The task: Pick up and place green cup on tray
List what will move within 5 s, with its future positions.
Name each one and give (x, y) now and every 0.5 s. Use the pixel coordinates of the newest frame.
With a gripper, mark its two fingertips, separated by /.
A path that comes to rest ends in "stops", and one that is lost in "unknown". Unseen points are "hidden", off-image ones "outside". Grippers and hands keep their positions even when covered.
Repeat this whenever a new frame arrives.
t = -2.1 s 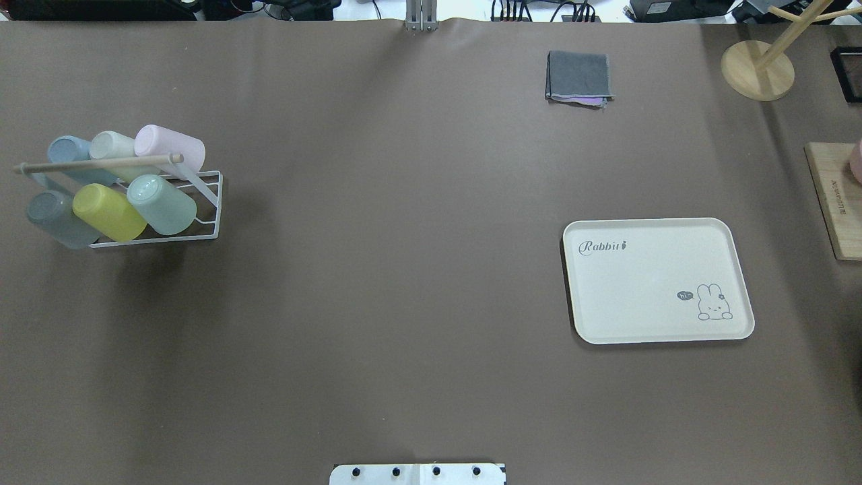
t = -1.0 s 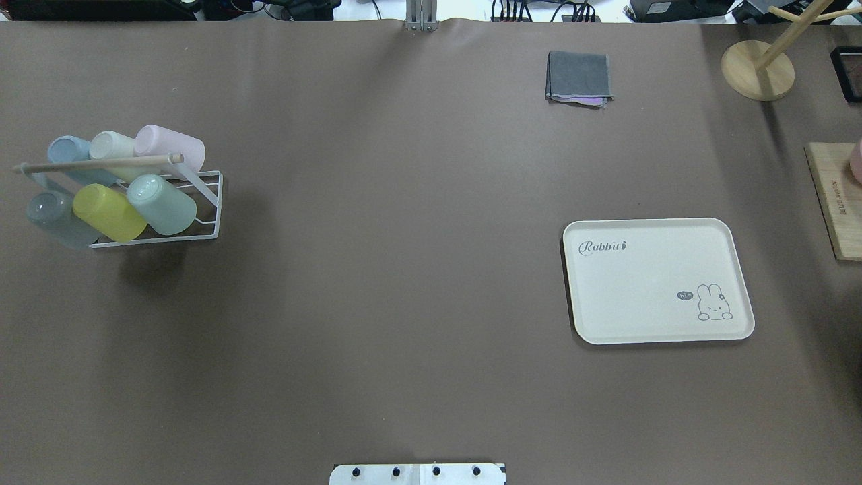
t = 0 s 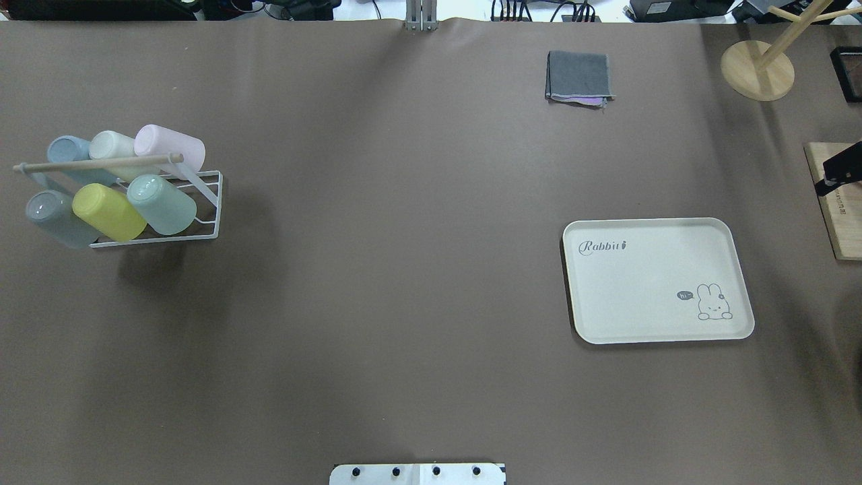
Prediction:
robot's left gripper: outside outside/(34, 155) (38, 188)/(96, 174) (65, 200)/(125, 185) (68, 213)/(133, 208) (43, 227)/(114, 229) (18, 237)/(94, 250) (16, 222)/(84, 257) (33, 208)/(55, 256) (45, 201)/(10, 234) (60, 208)/outside
robot's right gripper: (820, 192)/outside (794, 210)/(850, 217) (771, 225)/(828, 232) (743, 236)/(796, 242) (723, 244)/(770, 249) (721, 251)/(760, 255) (730, 265)/(767, 269) (726, 266)/(751, 269) (725, 271)/(748, 274) (728, 272)/(744, 274) (733, 275)/(746, 276)

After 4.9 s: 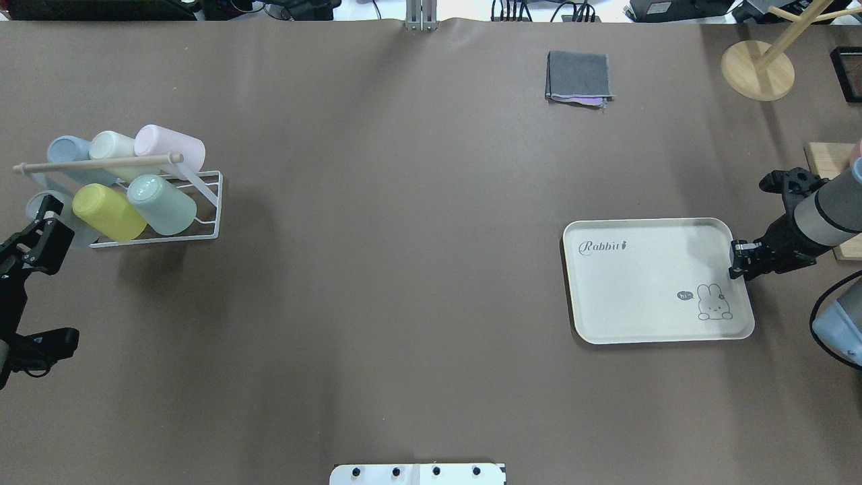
white rabbit tray: (657, 280) (657, 277) (655, 272) (652, 267) (637, 261) (609, 230) (560, 197) (495, 207) (444, 212) (423, 227) (401, 243)
robot's left gripper: (53, 202)/outside (106, 235)/(34, 236) (148, 250)/(86, 254) (177, 259)/(120, 264) (212, 261)/(159, 268) (186, 258)/(133, 265) (184, 258)/(131, 265) (187, 255)/(134, 263) (189, 244)/(137, 253) (185, 234)/(134, 244) (189, 231)/(138, 242)
robot's right gripper: (731, 274)/(745, 275) (736, 276)/(745, 277) (739, 276)/(742, 276) (734, 272)/(737, 273) (724, 259)/(726, 260) (698, 231)/(701, 232) (653, 203)/(656, 204) (588, 206)/(591, 207) (537, 209)/(539, 209) (501, 221)/(503, 221) (484, 240)/(487, 240)

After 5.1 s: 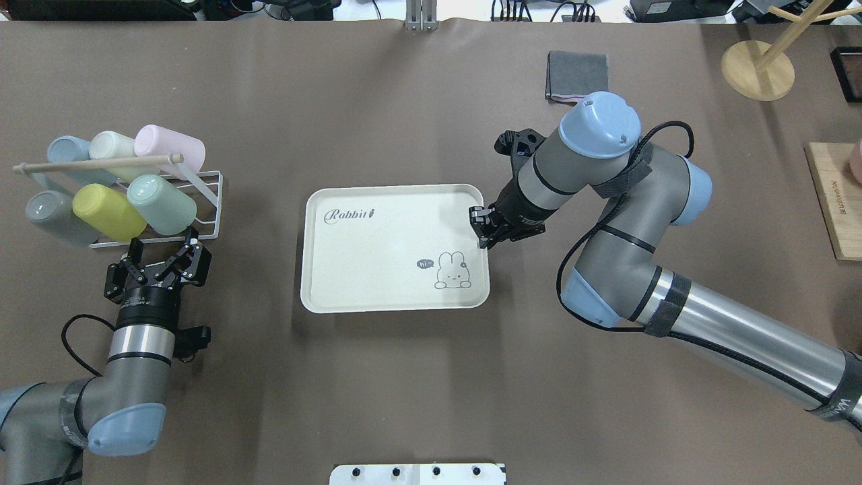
green cup: (162, 205) (162, 205) (162, 205) (162, 205) (163, 203) (162, 203) (159, 200) (155, 197) (143, 194) (124, 190) (110, 183)
robot's left gripper: (192, 230)/(141, 241) (193, 226)/(142, 237) (190, 219)/(139, 231) (195, 209)/(146, 222) (201, 204)/(152, 218) (200, 203)/(153, 216) (195, 200)/(154, 212) (193, 198)/(153, 210) (178, 193)/(136, 205) (162, 190)/(118, 202) (147, 183)/(102, 197)
robot's right gripper: (484, 242)/(487, 242) (486, 243)/(488, 243) (472, 237)/(503, 240) (497, 202)/(542, 208) (549, 180)/(594, 183) (600, 171)/(646, 169) (673, 180)/(720, 171) (767, 187)/(818, 175) (841, 183)/outside outside outside

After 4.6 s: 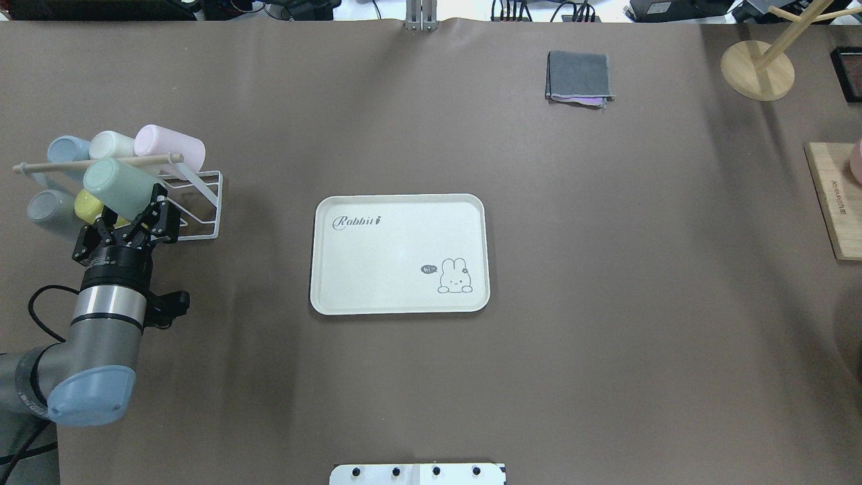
green cup: (121, 190) (109, 182) (101, 177) (109, 182) (120, 186) (139, 188) (164, 196) (190, 204) (201, 207) (197, 207) (191, 202)
robot's left gripper: (159, 189)/(116, 202) (144, 182)/(99, 196) (143, 175)/(106, 194) (140, 172)/(126, 201) (139, 168)/(140, 203) (141, 169)/(159, 206) (174, 168)/(202, 207) (190, 185)/(221, 221) (194, 186)/(225, 221) (190, 185)/(222, 221) (177, 186)/(213, 218)

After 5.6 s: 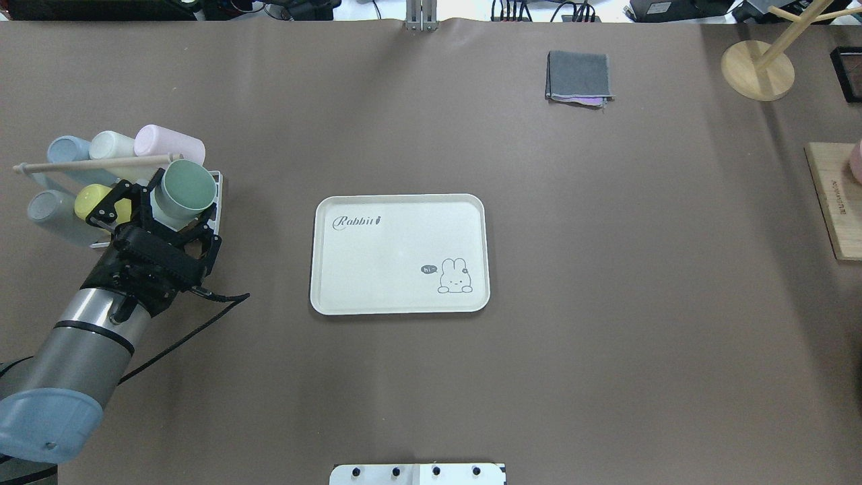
green cup: (183, 194) (189, 188) (202, 186) (230, 194) (257, 202) (329, 200) (370, 201) (378, 204) (376, 206) (371, 198) (362, 202)
robot's left gripper: (165, 175)/(209, 203) (163, 170)/(211, 197) (181, 165)/(224, 188) (194, 174)/(238, 193) (228, 194)/(270, 207) (311, 193)/(350, 202) (357, 191)/(394, 200) (362, 199)/(398, 205) (360, 200)/(395, 204) (354, 194)/(389, 195) (346, 198)/(381, 198)

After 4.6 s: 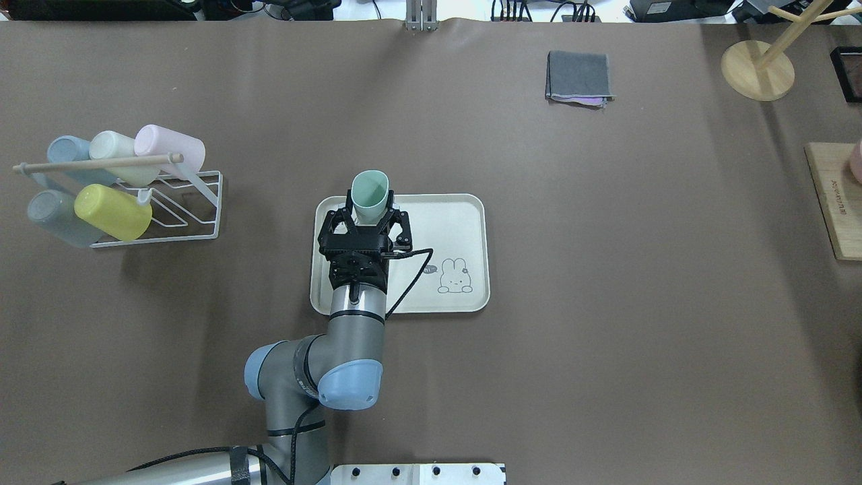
green cup: (370, 197) (362, 202) (358, 205) (357, 207) (358, 209) stops
robot's left gripper: (353, 194)/(388, 195) (345, 199)/(380, 199) (341, 202)/(376, 202) (341, 204)/(375, 204) (340, 205)/(377, 205) (340, 206)/(382, 207) (340, 210)/(383, 210) (338, 213)/(384, 214) (334, 210)/(385, 210) (322, 198)/(377, 199) (278, 190)/(337, 194)

